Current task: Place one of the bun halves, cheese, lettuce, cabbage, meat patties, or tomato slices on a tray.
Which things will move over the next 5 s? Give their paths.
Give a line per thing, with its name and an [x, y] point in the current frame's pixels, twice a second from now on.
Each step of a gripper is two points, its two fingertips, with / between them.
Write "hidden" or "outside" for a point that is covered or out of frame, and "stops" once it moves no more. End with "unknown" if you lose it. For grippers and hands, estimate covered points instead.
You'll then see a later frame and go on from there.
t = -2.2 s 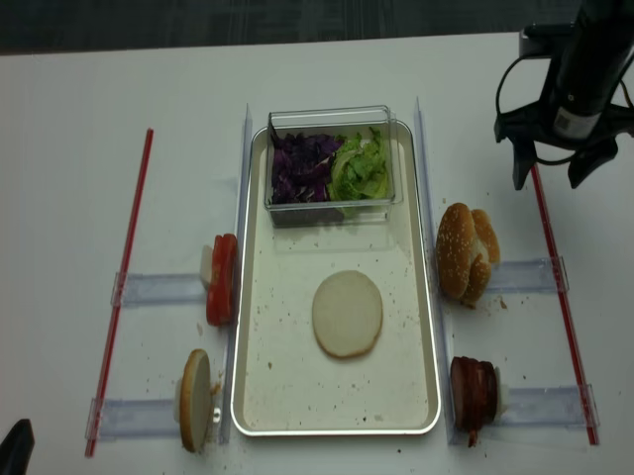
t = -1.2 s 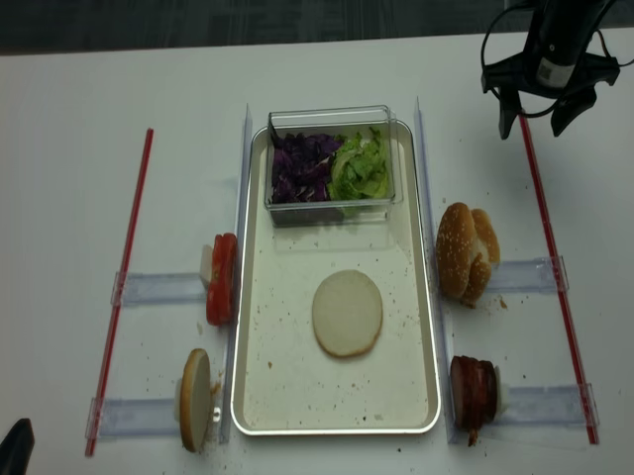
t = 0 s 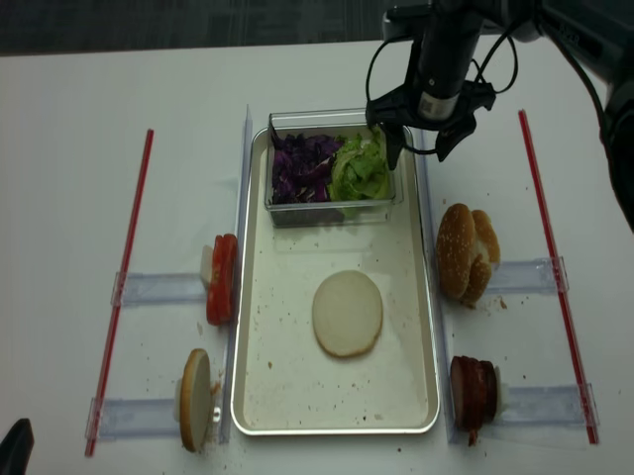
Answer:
green lettuce leaf: [365, 161] [365, 161] [365, 161] [365, 163] [365, 165] [364, 165] [364, 151] [363, 119] [358, 133] [374, 183] [408, 266]
robot's right gripper: [384, 160]/[432, 155] [322, 148]/[372, 143] [321, 157]/[368, 151] [329, 167]/[366, 162] [339, 169]/[361, 165] [349, 167]/[353, 166] [347, 141]/[351, 140] [340, 100]/[344, 99] [330, 100]/[334, 99] [354, 159]/[358, 158] [397, 245]/[402, 243]

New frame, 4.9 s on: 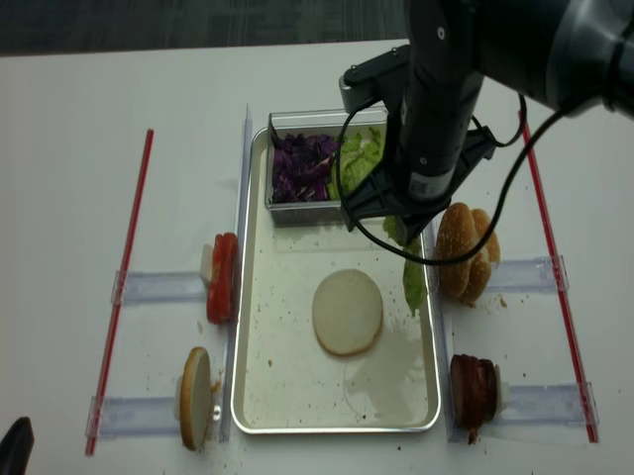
green lettuce leaf: [408, 263] [408, 282] [382, 300] [356, 318] [350, 293] [355, 289] [350, 303] [350, 307] [349, 315] stops
robot's right gripper: [391, 235]/[396, 233] [390, 252]/[395, 250] [334, 281]/[338, 278] [305, 307]/[310, 305] [321, 259]/[326, 257] [315, 261]/[319, 259] [312, 273]/[316, 271] [287, 281]/[336, 259] [281, 284]/[341, 256] [280, 281]/[340, 253] [275, 215]/[338, 195]

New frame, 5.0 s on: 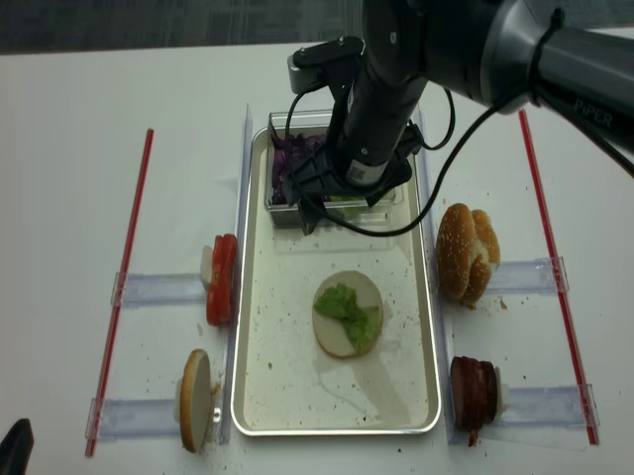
robot's right gripper: [273, 221]/[336, 200] [288, 184]/[350, 166] [415, 127]/[475, 124] [546, 98]/[608, 103] [555, 132]/[617, 136] [575, 197]/outside [607, 293]/outside [631, 361]/outside outside outside outside

